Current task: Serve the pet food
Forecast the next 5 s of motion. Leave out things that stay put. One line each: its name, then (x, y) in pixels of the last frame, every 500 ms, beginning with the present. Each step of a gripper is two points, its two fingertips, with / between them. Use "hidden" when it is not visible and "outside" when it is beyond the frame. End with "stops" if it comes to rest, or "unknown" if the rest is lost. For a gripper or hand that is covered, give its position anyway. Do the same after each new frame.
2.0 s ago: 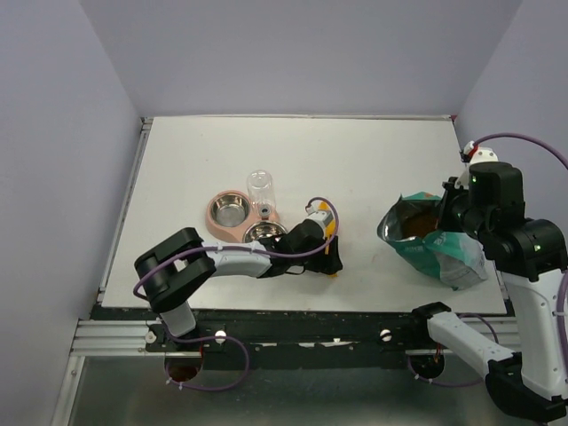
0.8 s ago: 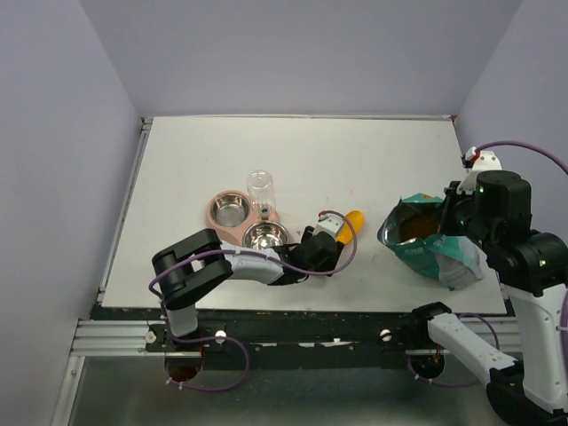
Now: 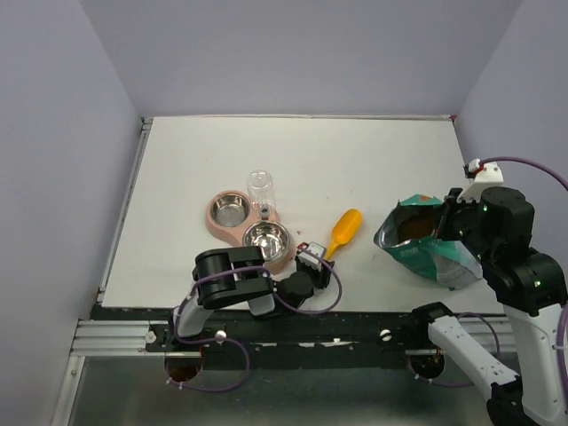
yellow plastic scoop: (343, 232) (339, 229) (338, 242) (312, 235) (300, 228) (306, 228) (314, 242) (335, 248) (339, 252) (355, 252) (370, 248)
teal pet food bag: (430, 242) (430, 241) (428, 240) (420, 236) (410, 233) (392, 239) (387, 237) (390, 240) (389, 241) (392, 239) (397, 235)
robot's left gripper: (319, 255)/(333, 262) (323, 254)/(331, 257) (319, 263)/(326, 267) (306, 271)/(313, 275) (259, 238)/(267, 246) (274, 237)/(279, 247) (281, 246)/(285, 256) (311, 247)/(314, 256) (316, 256)/(320, 264) (337, 263)/(342, 268) (350, 254)/(357, 257)
robot's right gripper: (431, 208)/(431, 208) (430, 206)/(430, 206) (430, 204)/(430, 204) (421, 201)/(421, 201) (390, 198)/(390, 198) (357, 215)/(357, 215) (356, 217)/(356, 217) (359, 223)/(359, 223) (354, 226)/(354, 226) (370, 229)/(370, 229) (369, 226)/(369, 226)

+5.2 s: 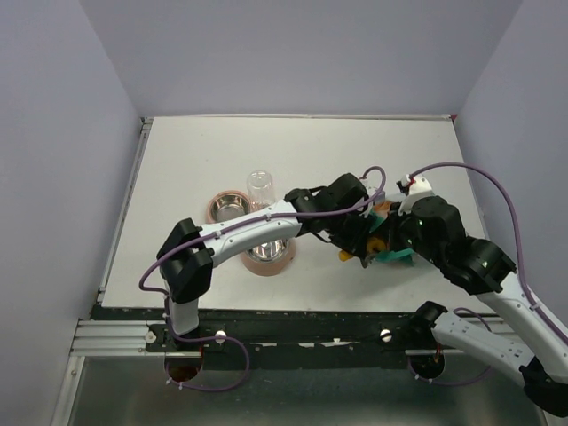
yellow plastic scoop: (375, 246) (378, 241) (377, 239) (374, 239) (370, 239) (369, 238) (371, 238) (372, 238) (364, 231) (334, 226) (297, 224)
robot's left gripper: (358, 251)/(364, 254) (359, 240)/(365, 246) (350, 240)/(356, 247) (351, 242)/(357, 250) (337, 246)/(343, 254) (339, 240)/(345, 248) (342, 241)/(348, 250) (349, 243)/(354, 252) (335, 240)/(341, 249) (303, 234)/(309, 243) (274, 242)/(281, 248)
robot's right gripper: (376, 226)/(376, 226) (393, 221)/(393, 221) (393, 221)/(393, 221) (397, 219)/(397, 219) (398, 217)/(398, 217) (396, 215)/(396, 215) (397, 215)/(397, 215) (398, 215)/(398, 215) (399, 212)/(399, 212) (400, 207)/(400, 207) (400, 206)/(400, 206)

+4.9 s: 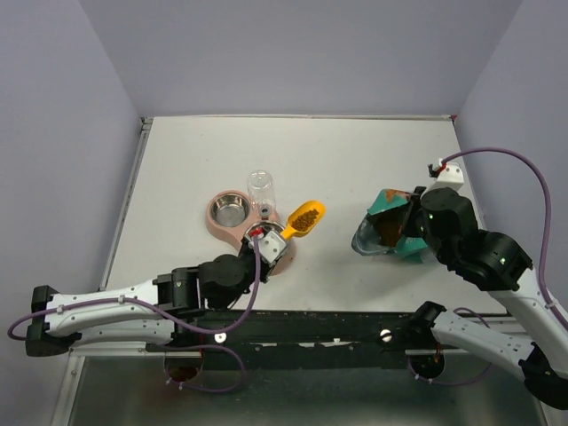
yellow plastic scoop: (300, 223) (278, 232) (267, 238) (261, 240) (260, 245) (259, 256) (256, 259) (257, 260) (270, 242) (303, 204) (329, 213)
robot's left gripper: (277, 238)/(284, 245) (260, 249)/(268, 254) (248, 255)/(256, 260) (244, 257)/(252, 261) (243, 260)/(251, 264) (244, 273)/(252, 276) (242, 268)/(251, 271) (244, 263)/(253, 266) (242, 249)/(251, 253) (273, 210)/(280, 217) (299, 218)/(304, 226)
robot's right gripper: (400, 206)/(400, 206) (402, 207)/(402, 207) (402, 206)/(402, 206) (402, 206)/(402, 206) (402, 206)/(402, 206) (405, 204)/(405, 204) (411, 207)/(411, 207) (413, 208)/(413, 208) (410, 207)/(410, 207) (385, 195)/(385, 195) (379, 199)/(379, 199)

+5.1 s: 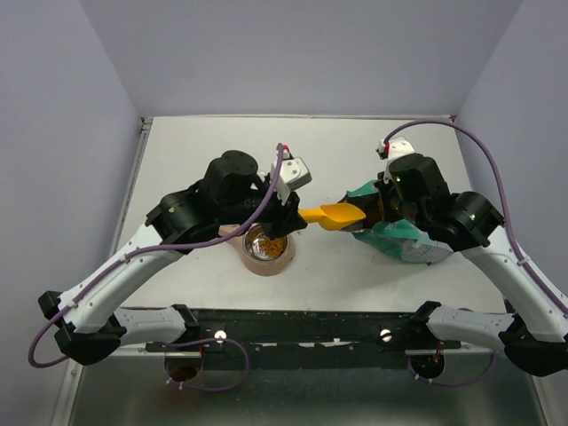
yellow plastic scoop: (332, 216) (349, 216) (362, 221) (375, 222) (378, 225) (369, 227) (367, 225) (369, 221) (369, 219) (363, 221) (339, 217)
robot's left gripper: (303, 216)/(308, 225) (334, 211)/(339, 218) (343, 222)/(349, 229) (363, 222)/(369, 228) (363, 224)/(368, 231) (348, 225)/(353, 234) (336, 228)/(341, 237) (338, 226)/(344, 235) (338, 224)/(344, 232) (329, 228)/(335, 237) (307, 229)/(314, 238)
robot's right gripper: (378, 200)/(378, 200) (370, 201)/(370, 201) (373, 201)/(373, 201) (376, 203)/(376, 203) (387, 210)/(387, 210) (397, 209)/(397, 209) (400, 207)/(400, 207) (403, 204)/(403, 204) (403, 202)/(403, 202) stops

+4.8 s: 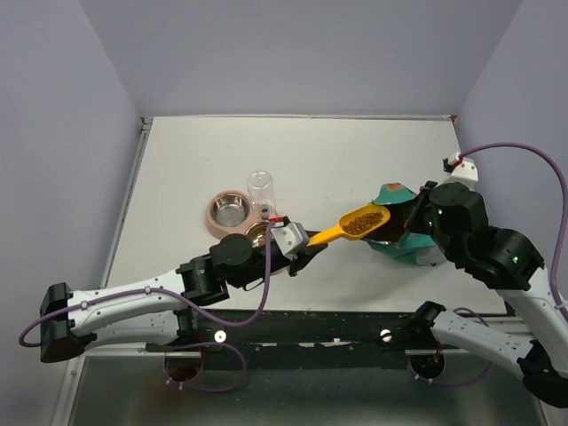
yellow plastic scoop: (356, 224) (314, 207) (275, 193) (245, 189) (226, 199) (228, 208) (230, 217) (231, 223) stops
robot's left gripper: (321, 233)/(327, 242) (289, 227)/(295, 235) (252, 216)/(262, 221) (230, 216)/(240, 218) (217, 222)/(227, 222) (221, 231)/(230, 231) (224, 239)/(233, 238) (227, 242)/(236, 240) (225, 239)/(234, 237) (222, 232)/(231, 231) (219, 232)/(228, 231)
robot's right gripper: (405, 202)/(405, 202) (408, 203)/(408, 203) (408, 203)/(408, 203) (408, 204)/(408, 204) (409, 204)/(409, 204) (410, 204)/(410, 204) (411, 205)/(411, 205) (416, 207)/(416, 207) (419, 209)/(419, 209) stops

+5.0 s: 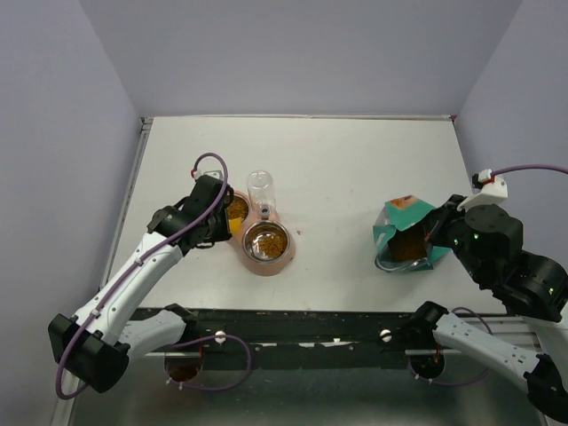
yellow plastic scoop: (228, 225) (225, 223) (223, 219) (219, 210) (232, 178) (299, 207) (348, 225) (365, 222) (366, 231) (380, 231) (392, 231)
teal pet food bag: (411, 234) (411, 234) (411, 234) (409, 231) (405, 229) (404, 228) (403, 228) (399, 228) (400, 228) (405, 228) (409, 227)
robot's left gripper: (219, 232)/(228, 231) (215, 228)/(224, 227) (213, 224)/(222, 223) (204, 226)/(213, 225) (207, 188)/(216, 193) (294, 212)/(299, 221) (313, 224)/(316, 235) (346, 218)/(350, 226) (343, 236)/(348, 243) (368, 233)/(374, 239) (380, 234)/(386, 239)
robot's right gripper: (423, 209)/(423, 209) (422, 209)/(422, 209) (422, 209)/(422, 209) (416, 205)/(416, 205) (408, 200)/(408, 200) (403, 197)/(403, 197) (395, 198)/(395, 198) (384, 199)/(384, 199) (380, 203)/(380, 203) (385, 207)/(385, 207) (394, 210)/(394, 210)

